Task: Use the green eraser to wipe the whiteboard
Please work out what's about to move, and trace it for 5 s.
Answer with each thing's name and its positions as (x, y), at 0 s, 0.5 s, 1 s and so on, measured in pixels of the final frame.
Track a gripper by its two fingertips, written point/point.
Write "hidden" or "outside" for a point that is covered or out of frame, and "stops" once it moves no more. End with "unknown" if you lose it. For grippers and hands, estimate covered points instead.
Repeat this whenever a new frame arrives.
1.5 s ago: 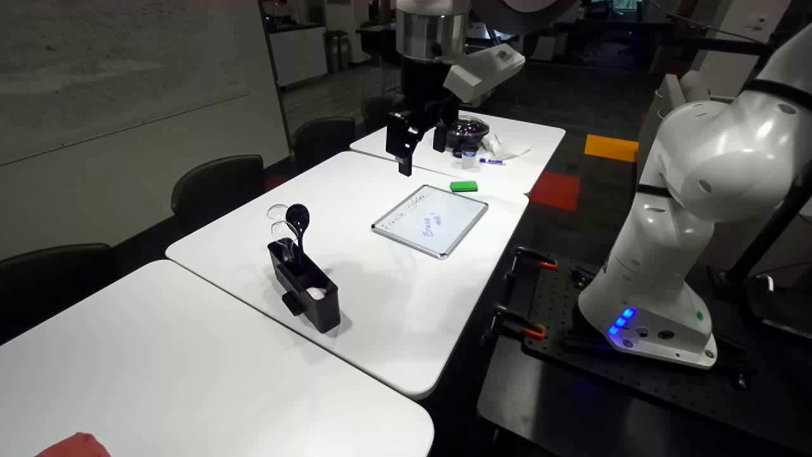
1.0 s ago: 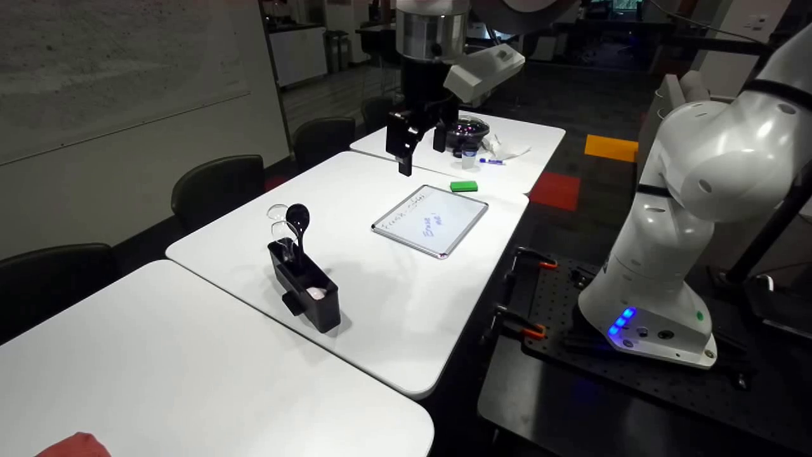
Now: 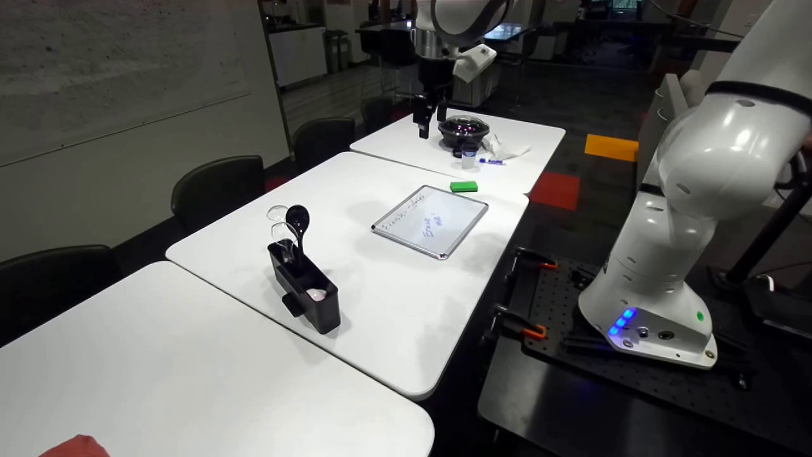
gripper: (439, 121)/(423, 136) (461, 108)/(448, 124) (454, 104)/(444, 122) (459, 123)/(456, 138) (464, 128)/(461, 144) (464, 132)/(463, 148) (462, 152)/(466, 166) (470, 156)/(474, 169) (469, 162)/(473, 175) (465, 168)/(469, 181) (464, 172)/(467, 185)

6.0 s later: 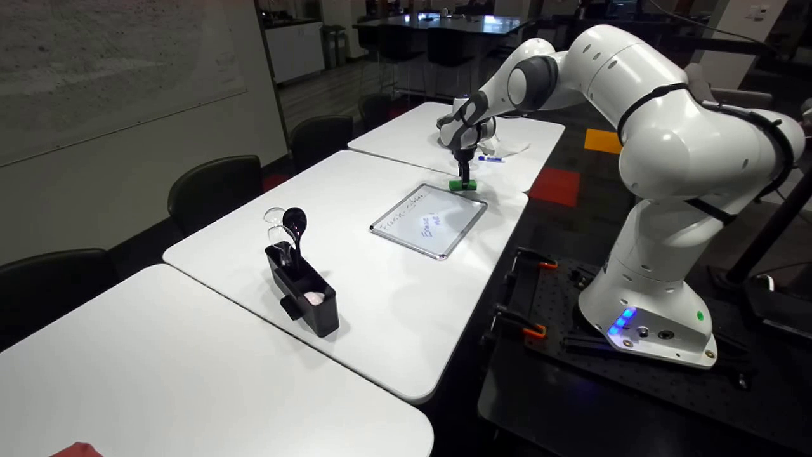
green eraser: (463, 187) (463, 187) (463, 187) (463, 187) (463, 187) (462, 182) (458, 178) (450, 181) (445, 189) (444, 195) (433, 207)
gripper: (462, 176)/(465, 188) (461, 178)/(464, 190) (462, 177)/(465, 189) (461, 178)/(464, 190) (460, 182)/(463, 191) (460, 181)/(462, 188) (457, 164)/(460, 172) (448, 172)/(453, 181) (441, 188)/(447, 197) (441, 190)/(448, 198) (428, 204)/(435, 213)

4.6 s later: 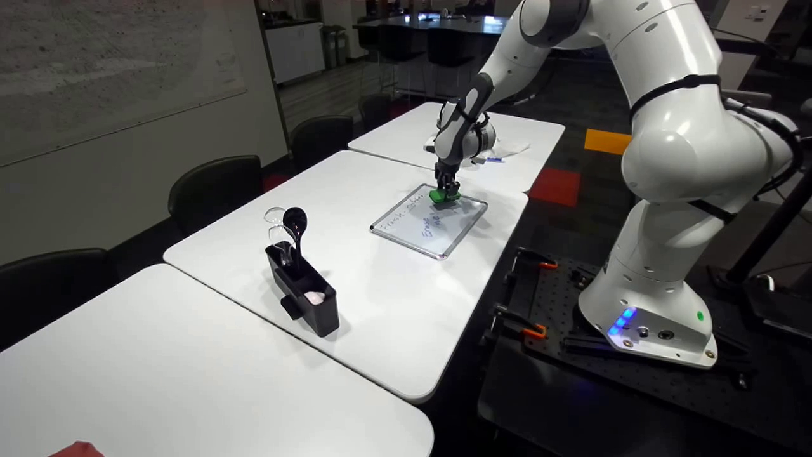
green eraser: (444, 196) (431, 210) (433, 216) (429, 219) (429, 222) (430, 226) (431, 230) (438, 219) (440, 213) (436, 215) (432, 225)
gripper: (440, 192)/(447, 201) (427, 207)/(434, 215) (428, 213)/(436, 220) (423, 217)/(432, 223) (423, 218)/(432, 227) (424, 229)/(435, 237) (426, 227)/(437, 235) (434, 216)/(443, 225) (436, 209)/(443, 217) (431, 213)/(439, 219) (426, 225)/(438, 230)

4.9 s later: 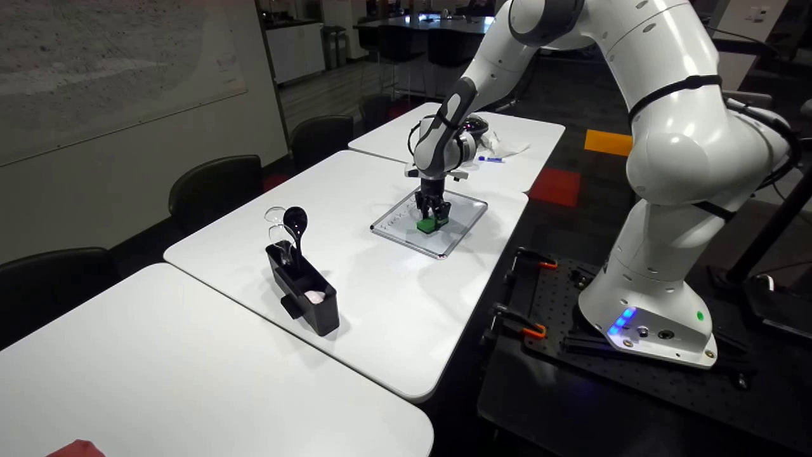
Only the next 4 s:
green eraser: (431, 223) (433, 234) (419, 235) (395, 236) (379, 242) (386, 251) (391, 263) stops
gripper: (426, 222)/(437, 228) (431, 235)/(444, 239) (413, 233)/(427, 241) (384, 234)/(400, 243) (369, 241)/(386, 247) (378, 247)/(398, 253) (377, 245)/(405, 253) (375, 221)/(404, 230) (383, 195)/(415, 201)

